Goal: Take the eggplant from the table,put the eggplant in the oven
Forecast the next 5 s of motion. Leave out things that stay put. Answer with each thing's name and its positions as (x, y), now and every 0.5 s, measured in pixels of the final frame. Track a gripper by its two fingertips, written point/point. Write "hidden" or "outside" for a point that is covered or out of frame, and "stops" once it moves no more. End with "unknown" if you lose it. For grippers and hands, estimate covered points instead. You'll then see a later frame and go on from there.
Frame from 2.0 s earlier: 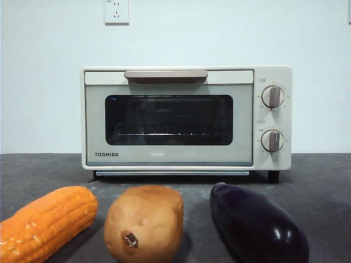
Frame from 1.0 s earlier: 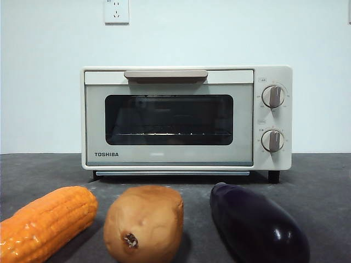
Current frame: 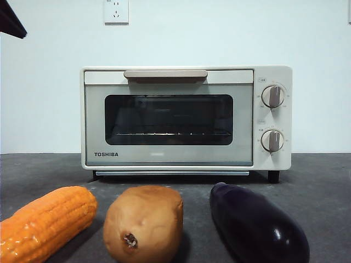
purple eggplant: (259, 228) (259, 228) (261, 228) (282, 209) (313, 58) hidden hidden hidden (210, 37) (176, 116) (183, 123)
oven door with glass window: (169, 118) (169, 118) (169, 118) (169, 118) (169, 118) (169, 118) (167, 125) (165, 176) stops
left gripper: (23, 37)/(26, 33) (34, 43)/(37, 38) (35, 43)/(38, 38) (45, 41)/(48, 37) (115, 30)/(119, 26) (152, 69)/(156, 67) (146, 96)/(150, 95) (117, 26)/(122, 24) (31, 63)/(34, 60) (0, 97)/(3, 94) (2, 100)/(5, 96)
right gripper: outside (310, 65)/(324, 68) (218, 187)/(279, 187) (243, 223)/(293, 197) (305, 75)/(344, 63) outside outside outside (201, 52)/(214, 42) (177, 131)/(185, 119) (177, 137)/(185, 125)

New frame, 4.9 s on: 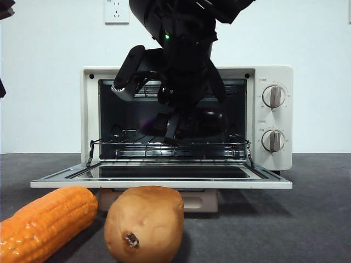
oven door with glass window: (165, 176) (165, 176) (165, 176) (165, 176) (165, 172) (167, 137) (169, 120) stops
left gripper: (2, 97)/(5, 94) (4, 110)/(8, 107) (28, 171)/(32, 167) (37, 204)/(41, 200) (46, 200)/(50, 194) (73, 146)/(76, 141) (94, 78)/(95, 74) (86, 23)/(87, 19) (41, 17)/(43, 13) (1, 48)/(3, 43) outside
right gripper: (180, 137)/(186, 125) (167, 136)/(179, 124) (202, 23)/(208, 17) outside outside outside outside outside outside (300, 60)/(304, 65) (309, 76)/(313, 81)

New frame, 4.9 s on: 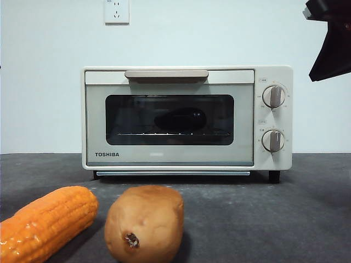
right gripper: (309, 76)/(313, 81) (309, 76)/(313, 81) (309, 76)/(313, 81) (309, 76)/(313, 81) (309, 76)/(313, 81) (325, 51)/(329, 56) outside outside outside outside outside

